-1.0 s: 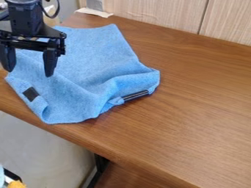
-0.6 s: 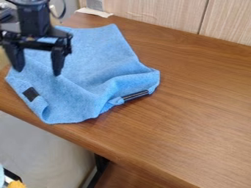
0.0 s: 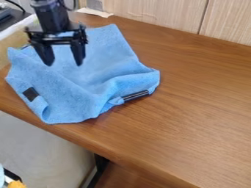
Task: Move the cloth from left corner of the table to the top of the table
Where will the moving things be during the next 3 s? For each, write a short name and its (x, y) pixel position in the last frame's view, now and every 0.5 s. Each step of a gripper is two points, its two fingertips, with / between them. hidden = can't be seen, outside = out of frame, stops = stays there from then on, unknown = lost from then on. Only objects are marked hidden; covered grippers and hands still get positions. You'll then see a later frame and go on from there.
blue cloth: (80, 74) (81, 74) (86, 73) (90, 73) (106, 72) (125, 72) (136, 71)
black robot gripper: (49, 66)/(79, 66) (58, 72)/(86, 76) (79, 69)/(106, 73) (100, 67)/(127, 70) (118, 65)/(145, 70) (137, 64)/(164, 70) (147, 63)/(175, 70)

